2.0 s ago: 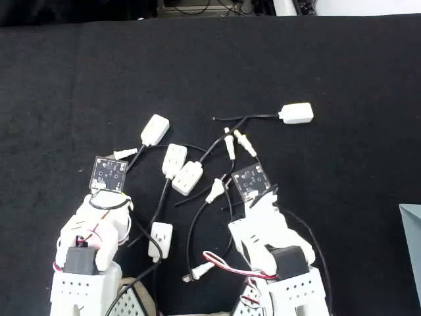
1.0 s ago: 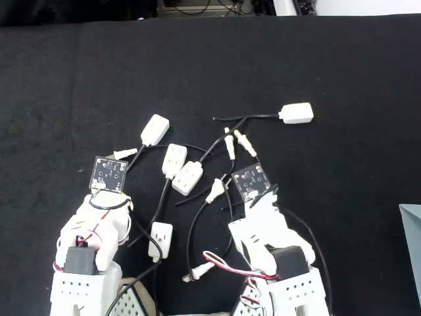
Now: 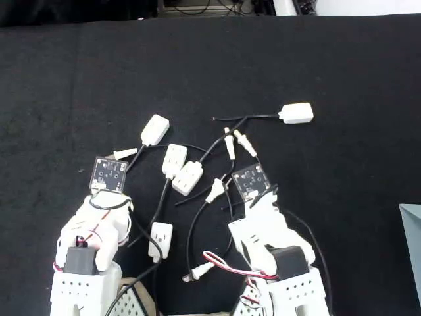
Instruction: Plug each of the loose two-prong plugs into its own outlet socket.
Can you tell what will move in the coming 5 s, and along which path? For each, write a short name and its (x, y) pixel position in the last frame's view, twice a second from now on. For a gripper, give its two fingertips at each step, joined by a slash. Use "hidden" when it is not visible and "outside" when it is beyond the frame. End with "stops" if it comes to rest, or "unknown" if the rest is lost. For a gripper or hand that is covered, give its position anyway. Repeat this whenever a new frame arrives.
white two-prong plug: (245, 143) (245, 143) (245, 143) (245, 143) (245, 143) (245, 143) (245, 143) (256, 137) (281, 132) (289, 107) hidden
left gripper: (116, 192)/(120, 194) (84, 193)/(88, 193) stops
right gripper: (237, 197)/(242, 196) (237, 197)/(242, 196) (251, 177)/(257, 176) (266, 157)/(272, 156) (254, 143)/(264, 142) (243, 144)/(255, 141) (243, 145)/(251, 142) (253, 142)/(261, 141) (276, 139)/(285, 140) (276, 127)/(289, 126) (247, 170)/(255, 164)

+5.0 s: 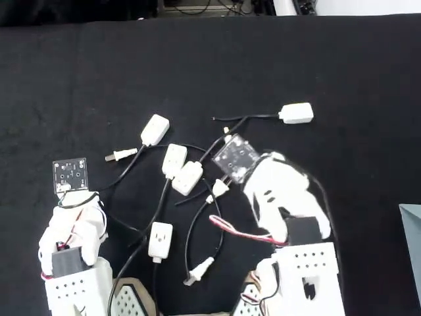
white two-prong plug: hidden hidden (244, 147) (244, 147) (244, 147) (244, 147) hidden hidden (270, 105) (264, 103) hidden
right gripper: (247, 170)/(255, 164) (245, 166)/(256, 159) (245, 163)/(259, 155) (243, 158)/(256, 151) (242, 153)/(253, 146) (242, 147)/(252, 141) (246, 138)/(255, 135) (256, 124)/(264, 125) (264, 107)/(272, 111) (257, 115)/(265, 120) (259, 155)/(267, 158)

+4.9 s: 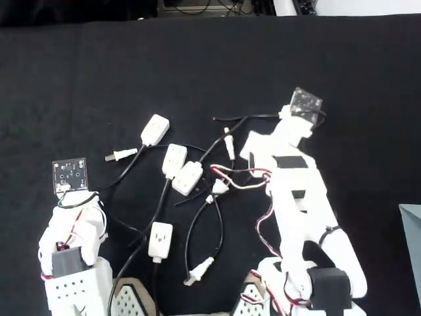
right gripper: (257, 151)/(264, 155) (266, 167)/(275, 165) (272, 179)/(279, 168) (273, 178)/(277, 165) (273, 178)/(275, 168) (273, 183)/(276, 175) (275, 172)/(279, 165) (272, 154)/(278, 147) (266, 144)/(274, 140) (262, 159)/(270, 154) (258, 173)/(266, 168)

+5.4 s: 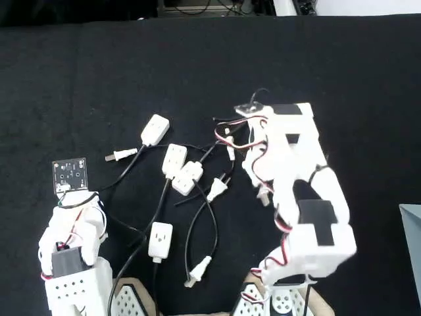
white two-prong plug: (261, 188) (255, 179) (232, 172) (209, 176) (200, 181) (191, 186) (185, 188) (226, 181) (231, 179) (234, 179) (234, 179)
left gripper: (83, 193)/(87, 193) (81, 183)/(86, 183) (91, 158)/(95, 157) (119, 145)/(123, 145) (144, 155)/(148, 156) (169, 165)/(173, 167) (190, 170)/(194, 175) (173, 159)/(177, 164) (119, 157)/(123, 158) (106, 164)/(111, 164) (128, 172)/(134, 172)
right gripper: (255, 184)/(262, 180) (249, 178)/(259, 175) (225, 174)/(237, 171) (201, 178)/(215, 173) (196, 187)/(208, 180) (191, 195)/(200, 187) (189, 200)/(198, 191) (205, 186)/(217, 182) (221, 173)/(235, 176) (225, 172)/(239, 177) (225, 173)/(239, 177)

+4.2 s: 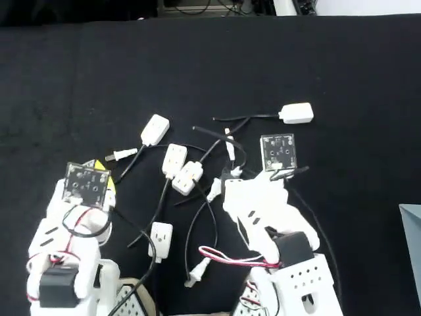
white two-prong plug: (234, 178) (234, 179) (234, 179) (234, 180) (234, 180) (234, 180) (233, 177) (210, 170) (174, 156) (144, 155) (140, 161)
white outlet socket: (174, 161) (174, 161) (174, 161) (174, 161) hidden (138, 180) (133, 175) stops
left gripper: (93, 160)/(97, 160) (115, 167)/(120, 167) (136, 175)/(143, 175) (158, 182)/(166, 182) (152, 189)/(163, 193) (121, 196)/(127, 198) (119, 204)/(124, 207) (91, 192)/(96, 192) (89, 193)/(93, 192) stops
right gripper: (225, 171)/(239, 176) (225, 172)/(239, 177) (225, 173)/(239, 178) (225, 174)/(239, 178) (225, 174)/(239, 179) (225, 174)/(239, 179) (223, 170)/(237, 175) (198, 163)/(213, 165) (162, 151)/(178, 151) (135, 155)/(147, 151) (132, 162)/(144, 156)

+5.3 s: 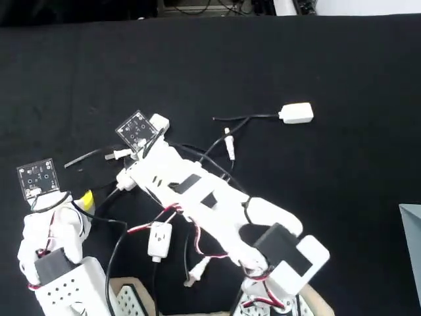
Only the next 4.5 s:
white two-prong plug: (137, 159) (137, 158) (138, 162) (139, 165) (141, 168) (142, 171) (144, 169) (147, 168) (147, 168) (148, 160)
white outlet socket: (132, 174) (132, 174) (134, 178) (135, 179) (136, 179) (137, 180) (138, 180) (139, 180) (139, 180) (145, 176)
left gripper: (86, 191)/(90, 190) (87, 192)/(91, 191) (87, 192)/(91, 191) (87, 192)/(91, 191) (87, 192)/(91, 191) (87, 192)/(91, 191) (102, 188)/(106, 188) (120, 185)/(125, 186) (142, 209)/(147, 213) (136, 182)/(141, 185)
right gripper: (128, 160)/(141, 154) (128, 159)/(141, 153) (131, 163)/(143, 157) (133, 165)/(146, 157) (134, 168)/(149, 158) (136, 171)/(153, 159) (188, 164)/(207, 158) (236, 156)/(257, 157) (241, 152)/(262, 154) (241, 154)/(262, 156)

